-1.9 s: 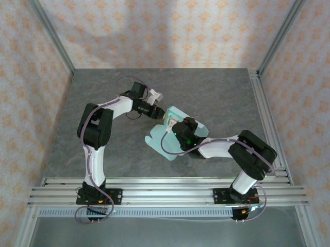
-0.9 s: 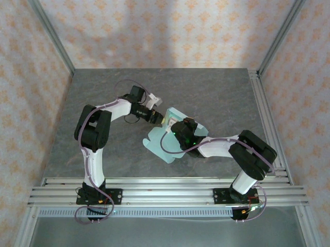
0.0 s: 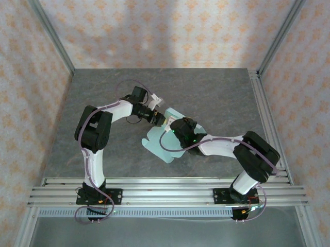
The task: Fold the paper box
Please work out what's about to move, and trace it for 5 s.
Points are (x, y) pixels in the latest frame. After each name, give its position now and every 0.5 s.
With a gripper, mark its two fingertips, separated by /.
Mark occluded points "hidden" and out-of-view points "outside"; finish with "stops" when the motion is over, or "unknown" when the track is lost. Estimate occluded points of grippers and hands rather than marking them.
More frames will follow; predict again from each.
mint green paper box: (172, 136) (171, 136) (170, 138) (170, 137) (170, 136) (169, 135) (170, 133) (171, 131) (172, 129) stops
robot's left gripper: (162, 118)/(166, 121) (162, 117)/(166, 121) (162, 115)/(165, 119) (161, 118)/(164, 121) (162, 119)/(165, 122) (162, 120)/(165, 123) (162, 120)/(165, 123) (161, 120)/(165, 122) (158, 120)/(161, 122) (149, 113)/(153, 116) (151, 109)/(156, 113)
robot's right gripper: (187, 119)/(187, 119) (186, 119)/(186, 119) (186, 120)/(186, 120) (187, 118)/(187, 118) (187, 117)/(188, 117) (187, 116)/(187, 116) (185, 115)/(185, 115) (184, 114)/(184, 114) (183, 113)/(183, 113) (184, 115)/(184, 115) (185, 115)/(185, 115)

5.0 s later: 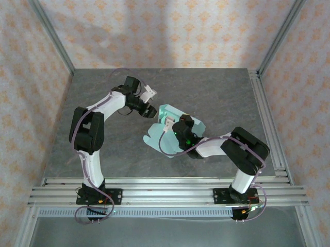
mint green paper box: (173, 131) (174, 131) (175, 134) (178, 141) (181, 146) (183, 147) (183, 145) (183, 142) stops
robot's left gripper: (151, 109)/(156, 114) (156, 106)/(159, 112) (153, 117)/(157, 124) (147, 119)/(154, 126) (152, 128)/(159, 134) (158, 128)/(164, 134) (157, 126)/(163, 132) (160, 128)/(164, 134) (159, 127)/(164, 133) (154, 124)/(158, 129) (162, 124)/(166, 129)
robot's right gripper: (185, 115)/(185, 115) (186, 114)/(186, 114) (185, 118)/(185, 117) (188, 123)/(188, 123) (189, 129)/(189, 129) (191, 126)/(191, 126) stops

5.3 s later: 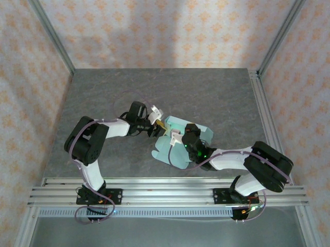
mint green paper box: (183, 142) (183, 140) (183, 139) (181, 139) (175, 138) (174, 139) stops
robot's left gripper: (164, 125)/(167, 131) (168, 126)/(171, 131) (171, 123)/(173, 126) (172, 123)/(172, 124) (168, 121)/(169, 122) (166, 122)/(167, 123) (168, 125)/(169, 126) stops
robot's right gripper: (190, 124)/(190, 123) (190, 123)/(190, 123) (191, 123)/(191, 123) (190, 125)/(190, 122) (184, 133)/(195, 117) (183, 118)/(202, 111) (177, 113)/(187, 118) (171, 115)/(178, 120) stops

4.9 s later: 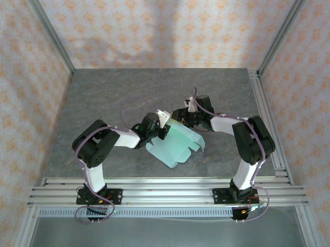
mint green paper box: (174, 142) (174, 142) (175, 140) (176, 142) (173, 140) (175, 133) (176, 120) (176, 110) (177, 104) stops
robot's left gripper: (168, 124)/(169, 125) (166, 125)/(168, 126) (167, 126)/(167, 126) (170, 126)/(170, 126) (170, 125)/(170, 125) (168, 121)/(169, 121) (161, 110)/(161, 110) (164, 102)/(164, 102) (166, 101)/(167, 100) stops
robot's right gripper: (171, 118)/(175, 121) (170, 118)/(175, 122) (172, 117)/(179, 122) (185, 117)/(191, 121) (176, 123)/(179, 124) (176, 117)/(179, 120) (201, 97)/(208, 107) (211, 100)/(218, 110) (200, 97)/(202, 102) (191, 96)/(192, 100) (191, 94)/(193, 99)

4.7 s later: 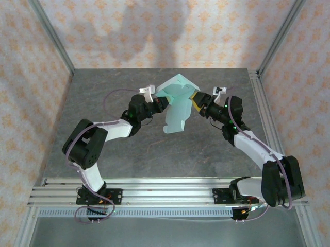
mint green paper box: (178, 101) (178, 103) (178, 104) (178, 105) (178, 103) (173, 99) (170, 102) (169, 103) (168, 104) stops
robot's left gripper: (169, 99)/(169, 98) (169, 101)/(169, 101) (169, 101)/(169, 101) (168, 101)/(169, 101) (168, 100)/(168, 100) (160, 97)/(160, 97) (154, 100)/(154, 100) (151, 101)/(152, 101) stops
robot's right gripper: (191, 95)/(192, 101) (191, 93)/(193, 97) (191, 97)/(192, 98) (191, 97)/(192, 100) (191, 97)/(194, 101) (200, 91)/(205, 96) (178, 82)/(188, 83) (165, 79)/(175, 79) (162, 80)/(172, 80) (165, 82)/(179, 80) (156, 84)/(166, 82)

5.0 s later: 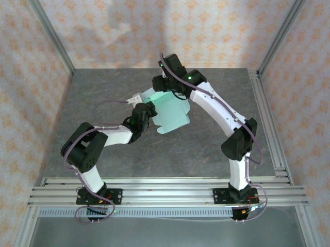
mint green paper box: (168, 105) (168, 106) (168, 106) (167, 105) (166, 106) (169, 107) (170, 109) (170, 111) stops
robot's left gripper: (151, 103)/(151, 103) (150, 104)/(150, 103) (150, 103)/(150, 103) (149, 102)/(150, 102) (149, 106)/(149, 106) (156, 106)/(156, 106) (157, 106)/(157, 105) (159, 107)/(159, 107) (160, 109)/(160, 109) stops
robot's right gripper: (156, 84)/(166, 82) (159, 86)/(166, 85) (162, 85)/(163, 85) (158, 87)/(169, 86) (186, 73)/(199, 73) (189, 80)/(196, 82) (179, 90)/(184, 89) (176, 96)/(181, 93) (176, 102)/(181, 98) (176, 100)/(181, 96) (176, 98)/(180, 94)

